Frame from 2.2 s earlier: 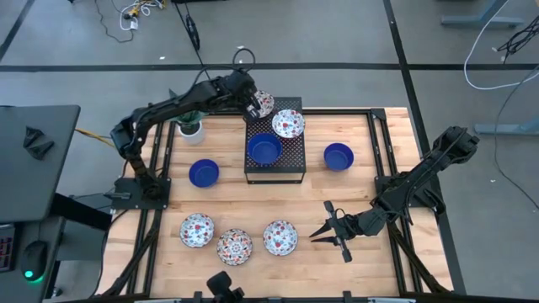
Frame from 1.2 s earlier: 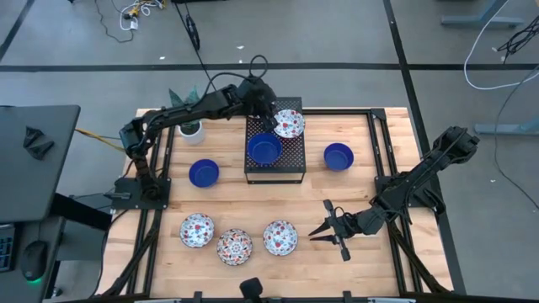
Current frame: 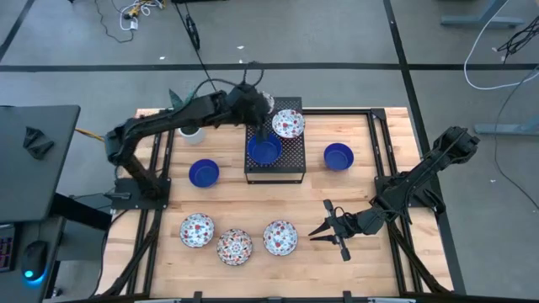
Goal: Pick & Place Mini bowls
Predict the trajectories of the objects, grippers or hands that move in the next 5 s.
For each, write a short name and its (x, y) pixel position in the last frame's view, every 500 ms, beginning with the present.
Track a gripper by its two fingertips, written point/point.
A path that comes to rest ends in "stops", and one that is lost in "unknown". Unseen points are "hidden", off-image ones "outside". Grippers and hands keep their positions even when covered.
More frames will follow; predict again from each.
floral bowl with red outside: (280, 237) (280, 237) (280, 237) (281, 236) (282, 216) (284, 170) (286, 124) stops
robot's left gripper: (269, 116)/(269, 117) (246, 179)/(246, 179) (250, 214)/(250, 214) (252, 211)/(252, 213) (252, 210)/(253, 214) (252, 210)/(253, 214) (254, 200)/(255, 204) stops
robot's right gripper: (310, 239)/(309, 236) (306, 242)/(305, 238) (297, 256)/(291, 246) (291, 253)/(288, 248) (296, 252)/(296, 252) (303, 196)/(302, 196) (292, 141)/(292, 141) (290, 134)/(290, 134) stops

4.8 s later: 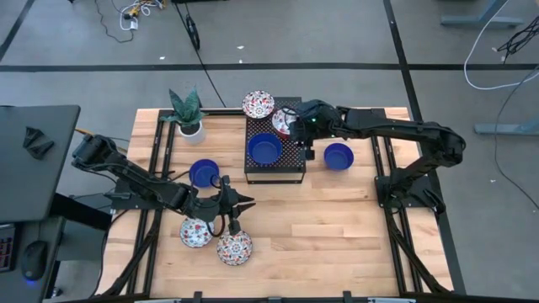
blue bowl: (339, 157) (339, 157) (339, 157) (339, 157) (339, 157) (339, 157) (339, 157) (339, 157) (338, 154) (337, 151) (327, 145)
robot's right gripper: (289, 138)/(289, 130) (289, 134)/(289, 133) (290, 135)/(290, 135) (279, 128)/(279, 128) (269, 126)/(269, 126) (279, 121)/(279, 121) (323, 161)/(323, 161) (329, 169)/(332, 162) (330, 169)/(332, 163) (331, 166)/(331, 165) (326, 155)/(326, 154)

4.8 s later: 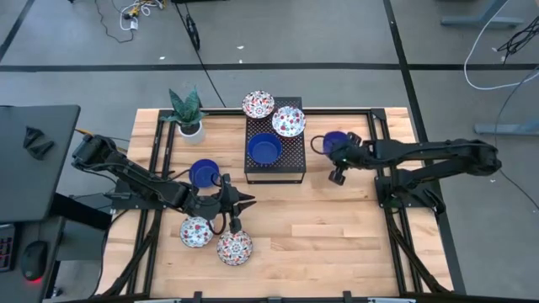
blue bowl: (337, 145) (313, 144) (290, 144) (266, 143) (266, 144) (266, 144) (266, 146) stops
robot's left gripper: (255, 198)/(256, 202) (255, 198)/(256, 202) (255, 198)/(256, 202) (255, 198)/(256, 202) (255, 198)/(256, 202) (255, 198)/(256, 202) (255, 198)/(256, 202) (255, 198)/(256, 202) (255, 201)/(256, 205) (255, 216)/(255, 221) (223, 247)/(223, 248)
robot's right gripper: (331, 158)/(331, 158) (299, 165)/(299, 165) (270, 164)/(270, 164) (272, 161)/(272, 160) (272, 163)/(272, 162) (272, 161)/(272, 160) (272, 162)/(272, 160) (273, 165)/(272, 158) (272, 179)/(272, 179) (287, 227)/(287, 226) (294, 217)/(294, 217)

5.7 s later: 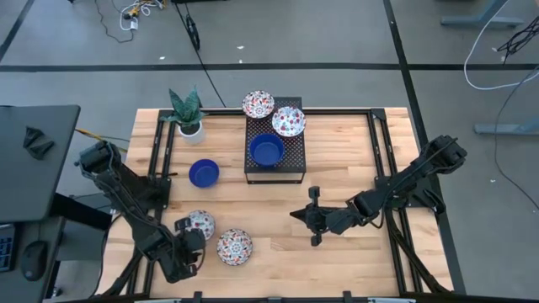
floral bowl with red outside: (198, 227) (198, 227) (198, 227) (198, 226) (217, 224) (236, 223) (261, 224) (276, 228) (279, 226) (283, 204) (289, 169)
robot's left gripper: (200, 245)/(201, 254) (203, 236)/(203, 246) (200, 236)/(200, 246) (202, 238)/(202, 246) (201, 243)/(201, 244) (209, 233)/(209, 234) (262, 241)/(262, 242) (270, 244)/(270, 245) (272, 241)/(271, 242) (278, 235)/(276, 239) (265, 226)/(263, 237)
robot's right gripper: (291, 214)/(291, 213) (290, 213)/(290, 213) (290, 213)/(290, 213) (290, 213)/(290, 213) (290, 213)/(290, 213) (290, 213)/(290, 213) (297, 225)/(296, 224) (296, 241)/(290, 231) (293, 240)/(288, 233) (295, 239)/(295, 239) (312, 231)/(312, 231)

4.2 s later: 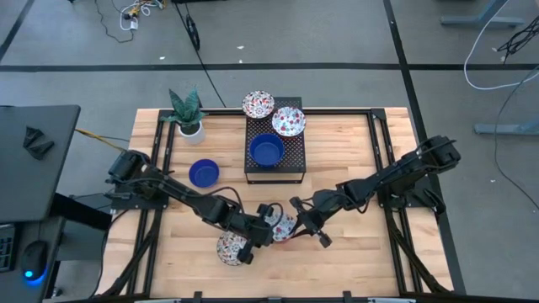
floral bowl with red outside: (280, 225) (285, 190) (291, 155) (293, 129) (289, 119) stops
robot's left gripper: (273, 240)/(273, 241) (280, 233)/(277, 242) (259, 225)/(257, 235) (248, 220)/(248, 228) (244, 213)/(245, 220) stops
robot's right gripper: (292, 237)/(290, 234) (303, 239)/(302, 239) (310, 204)/(310, 204) (292, 140)/(292, 140) (293, 137)/(293, 136) (293, 133)/(293, 132) (292, 133)/(292, 130) (290, 142)/(290, 135) (292, 134)/(292, 134) (294, 135)/(294, 134) (296, 131)/(296, 131)

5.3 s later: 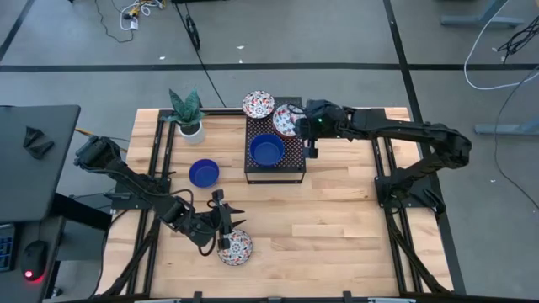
robot's left gripper: (245, 212)/(246, 220) (245, 212)/(246, 220) (245, 212)/(246, 220) (246, 208)/(248, 215) (248, 208)/(249, 216) (248, 208)/(249, 216) (248, 208)/(249, 216) (248, 208)/(249, 216) (248, 208)/(249, 216) (248, 208)/(249, 216) (231, 200)/(234, 207)
robot's right gripper: (294, 131)/(294, 130) (303, 110)/(303, 110) (301, 108)/(302, 108) (278, 113)/(278, 113) (272, 114)/(272, 114) (273, 115)/(273, 114) (288, 101)/(288, 101) (291, 104)/(291, 104) (292, 105)/(292, 105) (291, 102)/(291, 102) (292, 170)/(292, 169)

